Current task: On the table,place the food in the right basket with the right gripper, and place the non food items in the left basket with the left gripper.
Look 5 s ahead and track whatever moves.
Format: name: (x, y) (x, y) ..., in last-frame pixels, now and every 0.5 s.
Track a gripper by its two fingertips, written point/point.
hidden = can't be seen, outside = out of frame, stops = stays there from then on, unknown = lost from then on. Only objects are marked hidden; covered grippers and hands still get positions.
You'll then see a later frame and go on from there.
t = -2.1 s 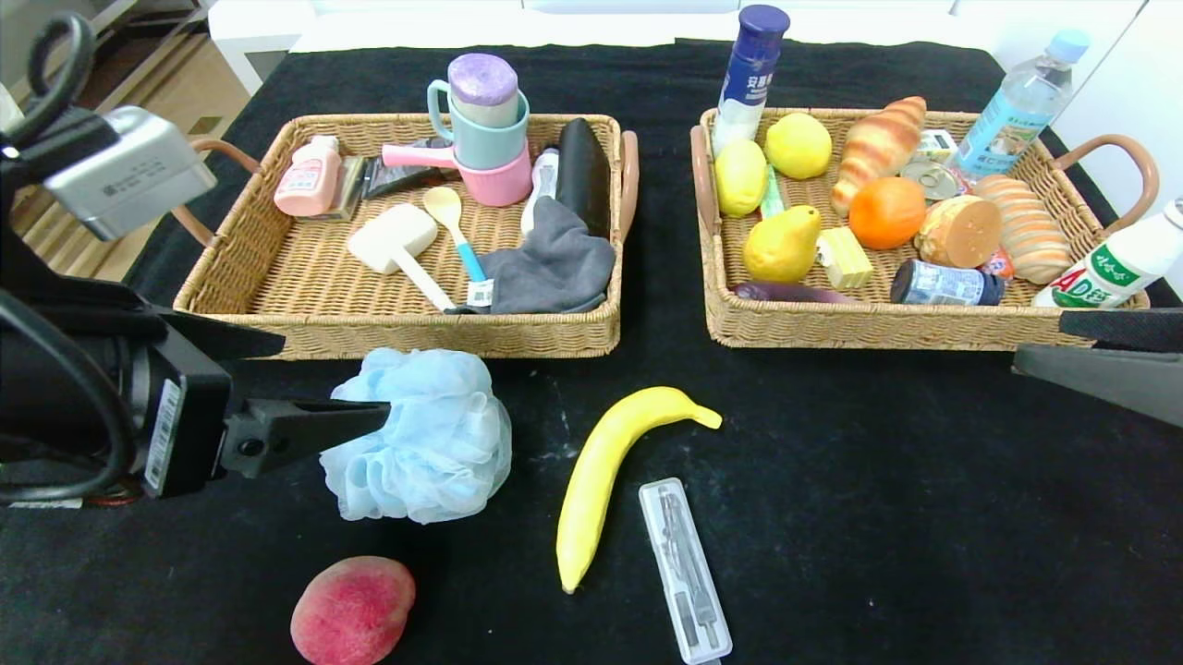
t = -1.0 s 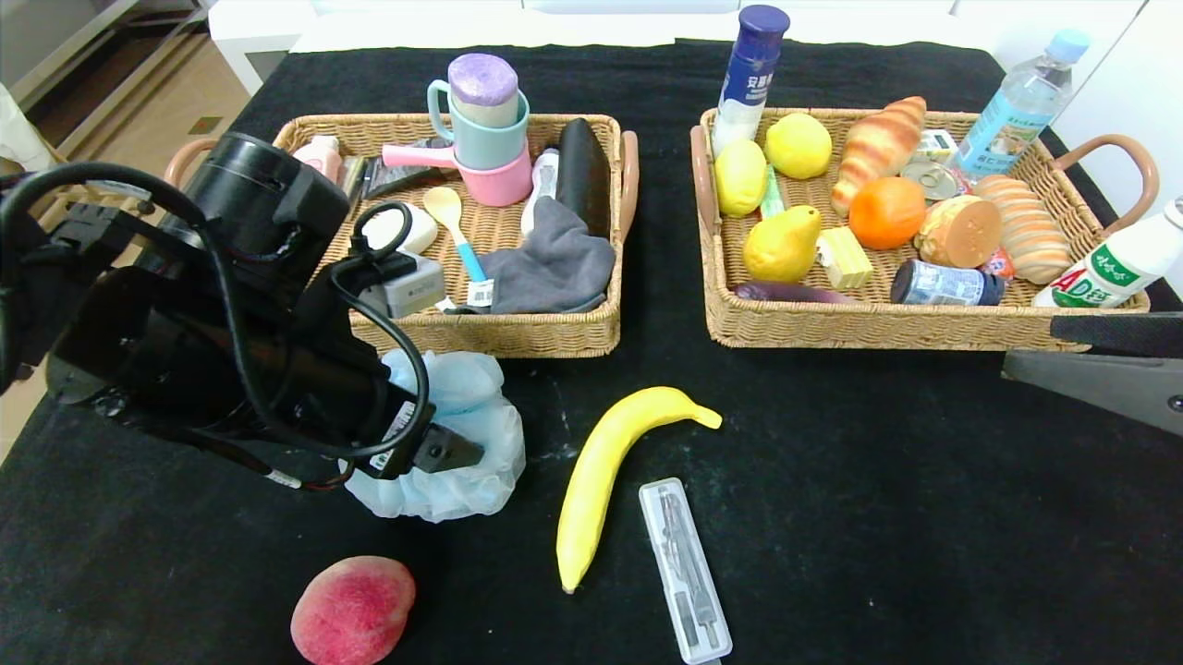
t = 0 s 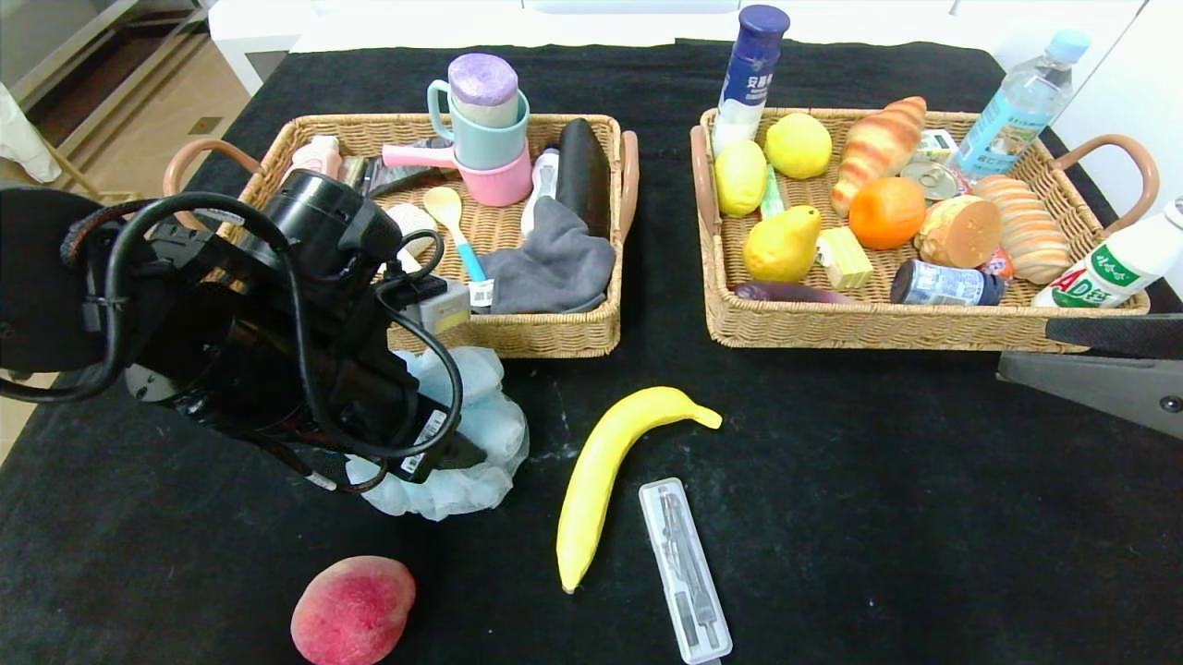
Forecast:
light blue bath pouf: (433, 434) (432, 430) (429, 427) (417, 368) (386, 267) (357, 202) (334, 166) (310, 130) (325, 146) (343, 165) (344, 167)
robot's left gripper: (418, 421)/(484, 454) (431, 427)/(469, 446) (430, 424)/(467, 442) (422, 387)/(459, 405) (394, 292)/(435, 307) (338, 197)/(381, 206) (304, 140)/(343, 144) (307, 144)/(341, 144) (313, 156)/(350, 157) (301, 155)/(368, 156) (293, 153)/(372, 155)

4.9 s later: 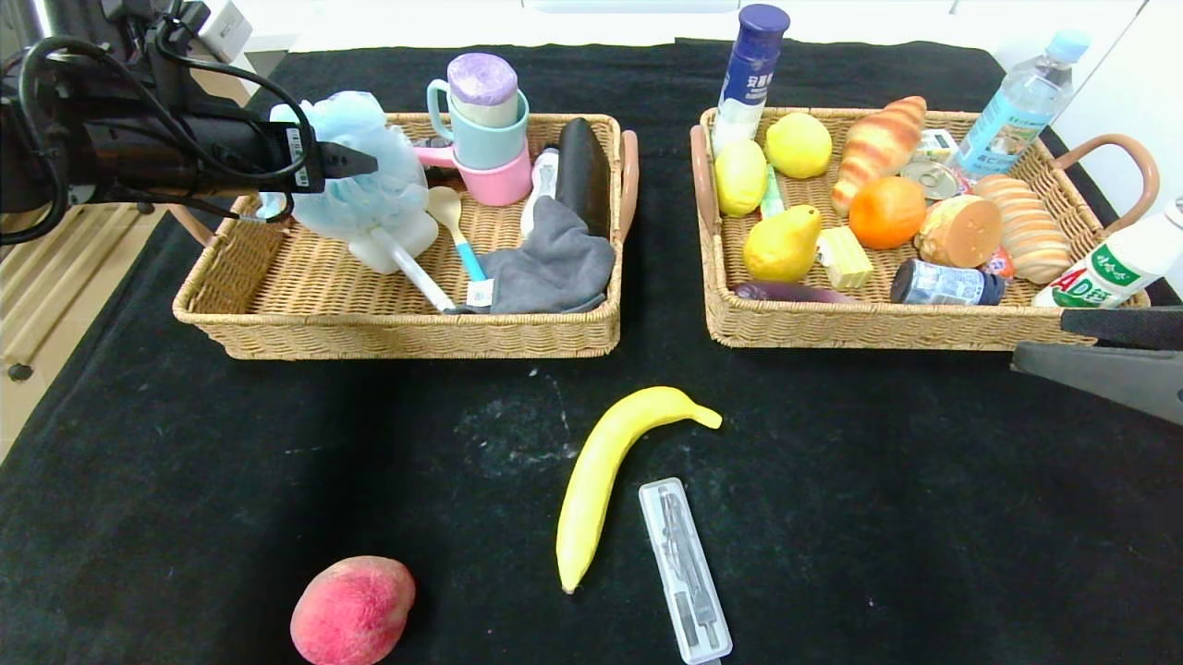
robot's left gripper: (294, 153)/(372, 155) (280, 165)/(366, 166) (241, 158)/(339, 158) (255, 196)/(360, 180) (318, 240)/(428, 235) (408, 320)/(519, 339) (480, 385)/(590, 427) (527, 413)/(631, 459) (539, 422)/(639, 469) stops

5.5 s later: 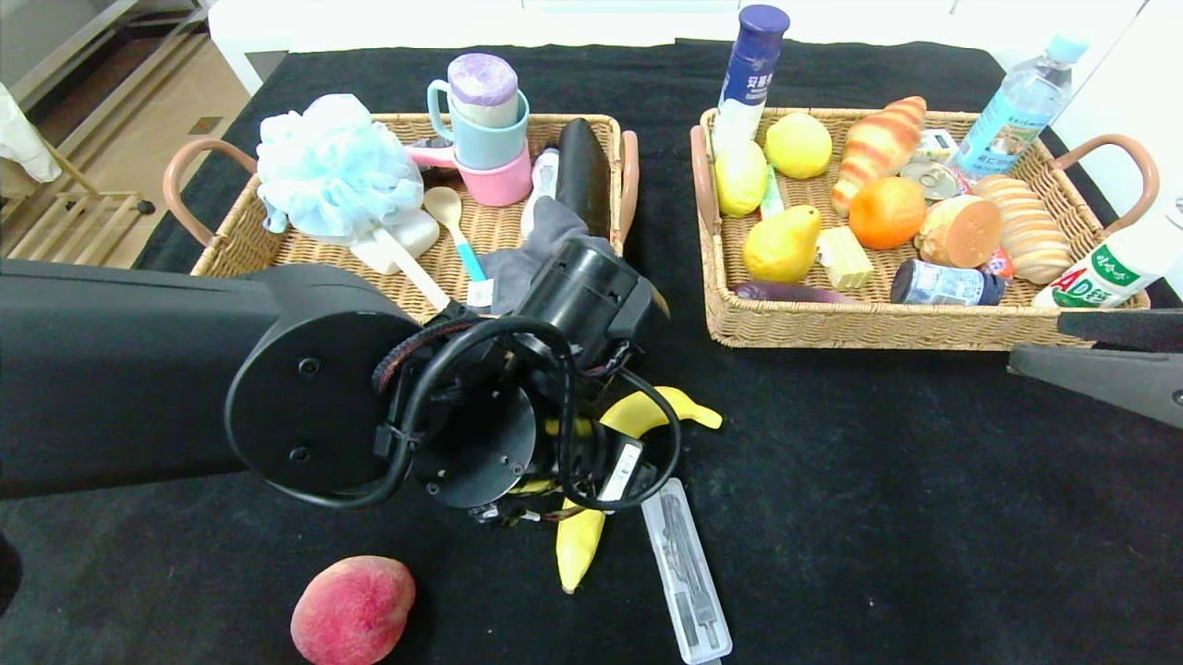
yellow banana: (608, 464) (599, 458) (597, 456) (611, 433) (671, 315) (738, 195) (780, 158) (785, 142) (780, 151) (774, 179) (769, 212)
robot's left gripper: (547, 423)/(644, 468) (574, 438)/(617, 459) (579, 442)/(610, 456) (582, 436)/(614, 451) (640, 322)/(677, 331) (710, 203)/(752, 204) (763, 156)/(804, 156) (759, 152)/(796, 155) (751, 165)/(784, 170) (729, 166)/(804, 178) (716, 163)/(811, 179)
robot's right gripper: (1028, 367)/(1065, 334) (1030, 366)/(1066, 333) (1029, 366)/(1066, 333) (1030, 365)/(1067, 332) (1032, 362)/(1069, 329) (1051, 352)/(1086, 320) (1062, 349)/(1097, 315) (1059, 341)/(1094, 305) (1045, 351)/(1081, 315) stops

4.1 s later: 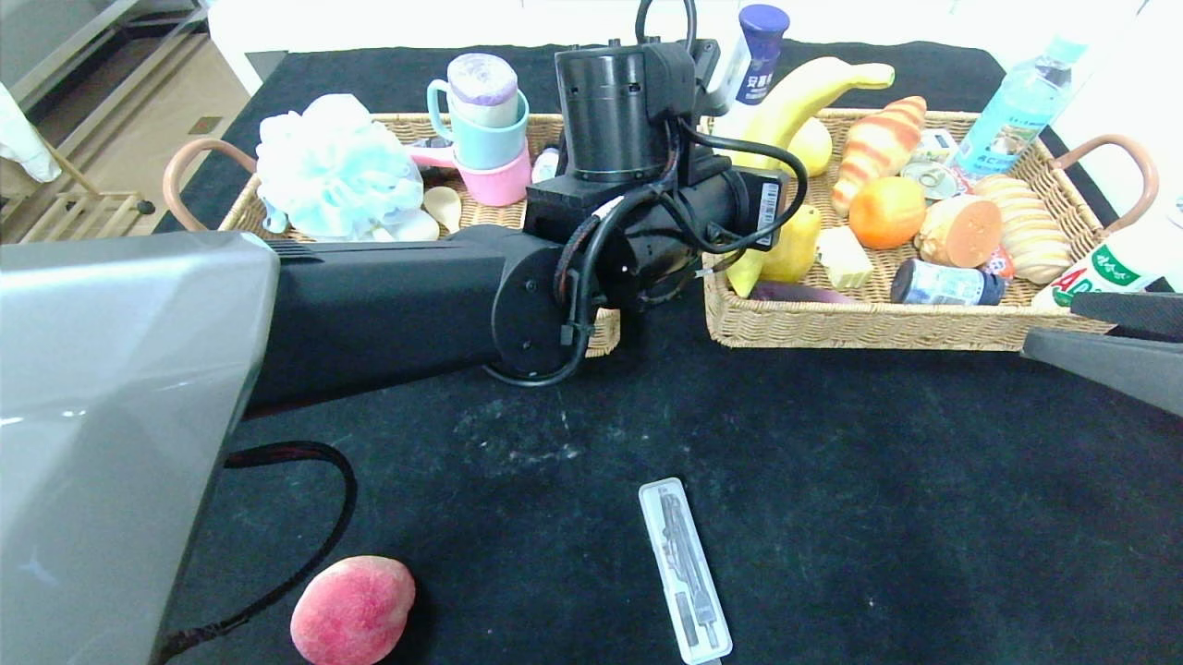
yellow banana: (778, 155) (773, 188) (768, 221) stops
robot's left gripper: (744, 165)/(788, 172) (725, 164)/(807, 177) (711, 161)/(809, 177) (671, 169)/(781, 189) (602, 185)/(716, 208) (515, 238)/(626, 270) (427, 314)/(534, 360) (334, 406)/(442, 466) (295, 490)/(398, 566) (298, 545)/(394, 638) (309, 567)/(403, 659)
robot's right gripper: (1043, 352)/(1079, 315) (1039, 352)/(1076, 317) (1042, 349)/(1079, 313) (1033, 351)/(1071, 316) (1021, 357)/(1060, 323) (1016, 361)/(1055, 326) (1013, 363)/(1052, 327) (1011, 366)/(1049, 330) (1003, 370)/(1043, 335) stops

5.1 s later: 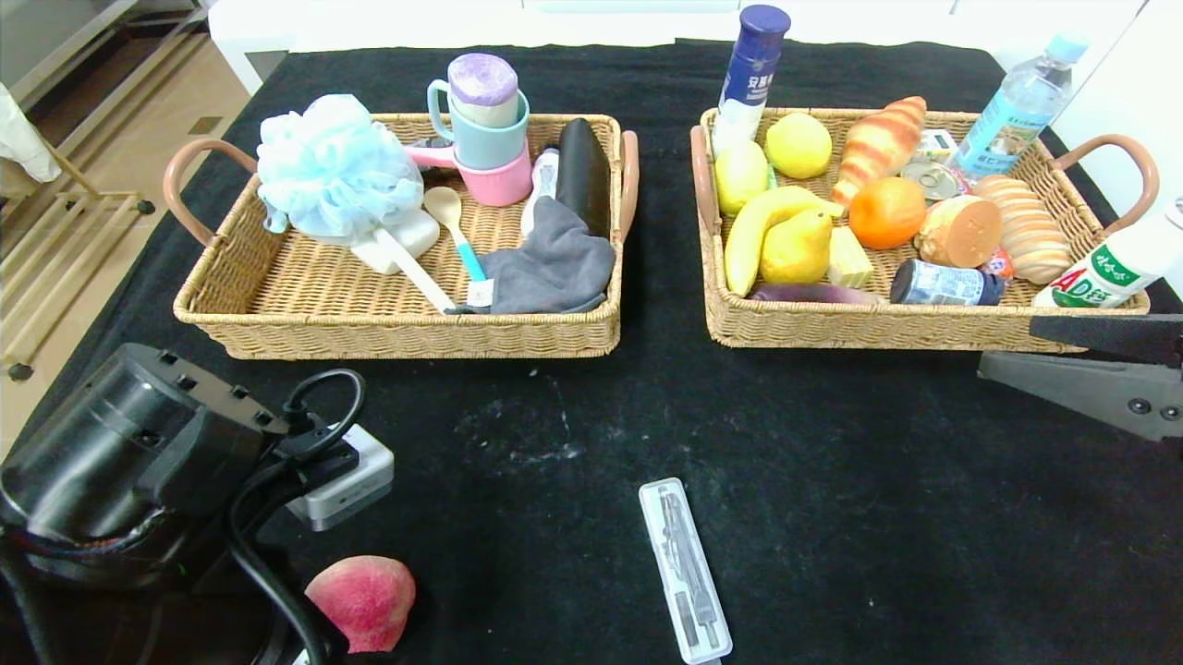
red peach: (353, 611) (353, 611) (353, 611) (353, 611) (353, 606) (358, 594) (427, 538) (549, 482) (654, 433) (719, 416) (733, 429)
robot's left gripper: (316, 564)/(410, 653) (327, 566)/(421, 644) (332, 570)/(426, 646) (348, 584)/(410, 633) (348, 585)/(408, 633) (351, 570)/(412, 616) (419, 514)/(484, 556) (543, 461)/(615, 489) (632, 421)/(704, 438) (693, 413)/(766, 424) (697, 423)/(784, 439)
robot's right gripper: (998, 372)/(1038, 337) (998, 372)/(1038, 336) (997, 372)/(1037, 337) (996, 373)/(1036, 337) (996, 372)/(1036, 337) (996, 372)/(1036, 337) (997, 371)/(1037, 337) (1003, 370)/(1042, 334) (1005, 370)/(1043, 334) (1013, 362)/(1051, 327) (1017, 358)/(1056, 323)

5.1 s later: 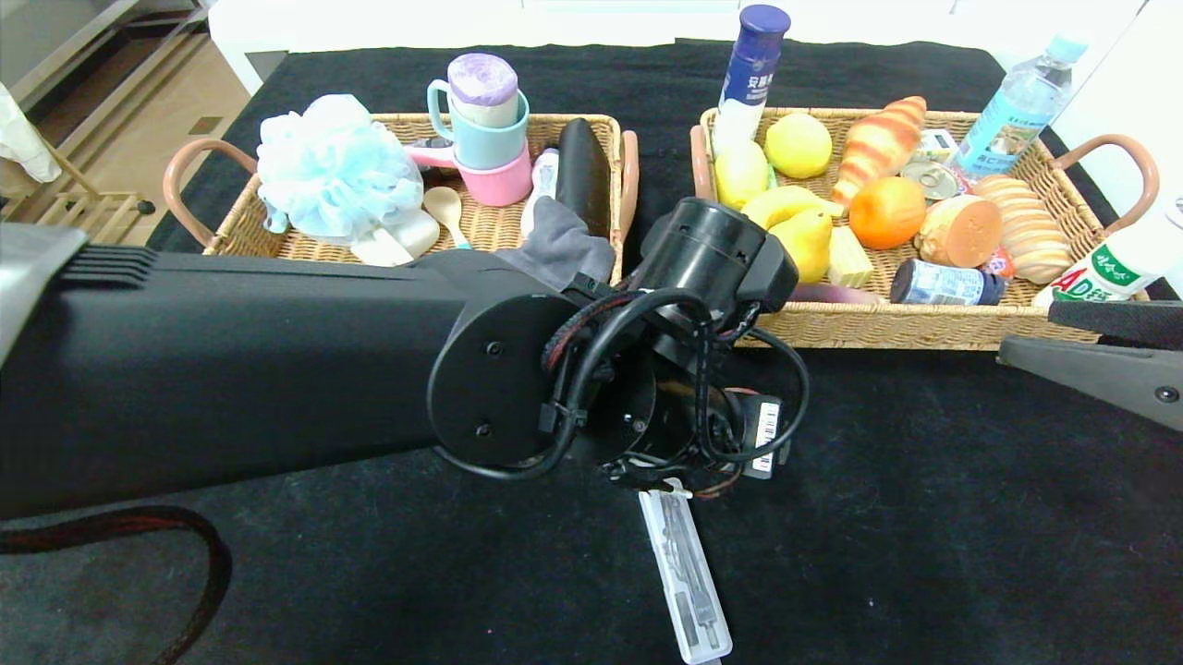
robot's left gripper: (695, 424)/(787, 440) (688, 420)/(793, 438) (676, 401)/(792, 417) (631, 409)/(759, 431) (591, 445)/(727, 472) (590, 495)/(727, 520) (587, 526)/(719, 540) (602, 532)/(730, 537) (605, 541)/(729, 547) (608, 541)/(732, 549) (595, 538)/(718, 554)

